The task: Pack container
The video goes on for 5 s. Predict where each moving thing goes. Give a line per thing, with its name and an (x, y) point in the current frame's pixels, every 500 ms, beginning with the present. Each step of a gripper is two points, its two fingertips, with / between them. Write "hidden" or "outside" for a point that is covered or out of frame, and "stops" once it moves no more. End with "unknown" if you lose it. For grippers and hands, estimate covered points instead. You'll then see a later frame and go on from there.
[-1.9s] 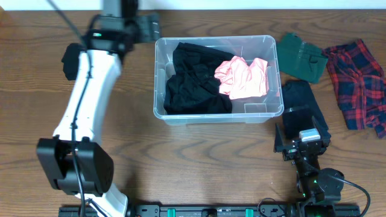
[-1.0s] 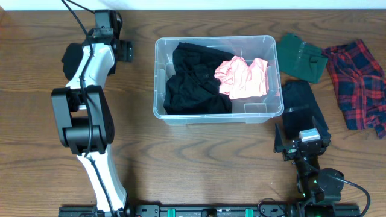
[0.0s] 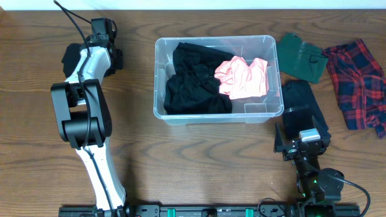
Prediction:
black folded garment with tape band: (88, 61) (89, 61) (136, 69) (182, 77) (214, 85) (236, 93) (240, 96) (246, 96) stops
robot's left gripper: (93, 59)/(113, 62) (101, 58)/(103, 58) (112, 35)/(114, 35) (195, 63)/(196, 64) (236, 85)/(237, 85) (249, 90)/(251, 90) (249, 92)/(250, 92) (243, 87)/(265, 93) (250, 83)/(259, 86) (258, 90)/(258, 90) (253, 105)/(253, 106)

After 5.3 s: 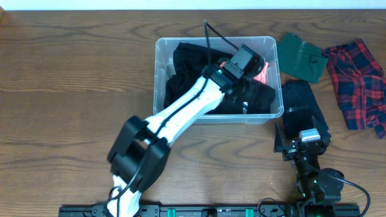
robot's left gripper: (252, 93)/(253, 93) (264, 78)/(264, 78) (257, 89)/(258, 89) (220, 43)/(225, 44) (67, 42)/(99, 30) (21, 60)/(50, 41) stops
robot's right gripper: (277, 124)/(312, 118) (277, 124)/(312, 118) (277, 124)/(312, 118) (277, 124)/(312, 118) (277, 124)/(312, 118) (278, 123)/(314, 118) (303, 112)/(343, 115) (330, 91)/(360, 101) (322, 99)/(345, 110) (299, 95)/(325, 91) (296, 105)/(320, 101)

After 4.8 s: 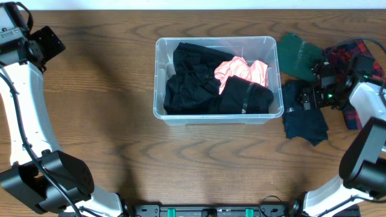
navy folded garment with tape band: (303, 112) (304, 111) (306, 113) (299, 68) (265, 50) (248, 59) (249, 65) (250, 67) (250, 69) (250, 71) (250, 72)
robot's right gripper: (299, 99)/(324, 94) (301, 103)/(312, 101) (310, 103)/(310, 103) (309, 56)/(310, 56) (260, 38)/(261, 37) (250, 53)/(251, 53) (254, 63)/(256, 63) (244, 56)/(272, 49) (255, 45)/(265, 42) (252, 67)/(252, 67) (253, 61)/(258, 60)

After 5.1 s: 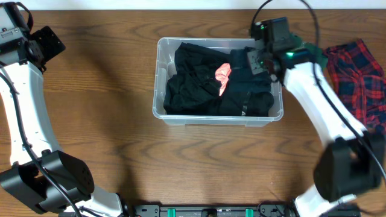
robot's right gripper: (256, 58)/(262, 56) (254, 76)/(256, 76) (251, 85)/(252, 85) (269, 59)/(277, 57) (319, 68)/(331, 70) (315, 68)/(328, 70) (313, 63)/(340, 72) (310, 60)/(335, 71) (303, 62)/(326, 74) (304, 59)/(322, 68) (310, 62)/(311, 63)

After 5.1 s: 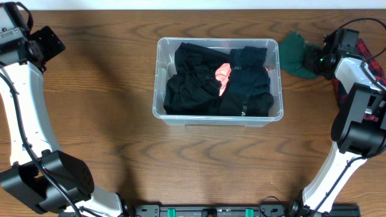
green folded garment with tape band: (300, 56) (296, 35) (270, 29) (213, 48) (193, 61) (192, 65) (193, 67) stops
robot's right gripper: (310, 62)/(311, 63) (334, 33)/(336, 34) (258, 31)/(259, 31) (213, 49)/(215, 48) (201, 62)/(203, 61) (203, 63)/(204, 63) (203, 70)/(211, 68) (199, 64)/(223, 51) (208, 48)/(219, 41) (206, 62)/(206, 62) (208, 71)/(208, 71)

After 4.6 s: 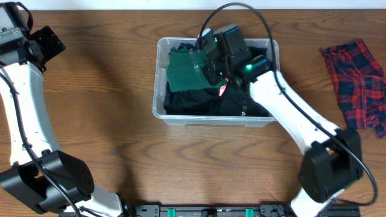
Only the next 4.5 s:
robot's right gripper: (207, 65)/(207, 65) (208, 71)/(208, 71) (210, 47)/(210, 47) (192, 56)/(192, 56) (188, 67)/(188, 67) (201, 50)/(202, 49) (216, 69)/(219, 67) (220, 63)/(224, 60) (212, 40)/(217, 37) (181, 70)/(186, 65)

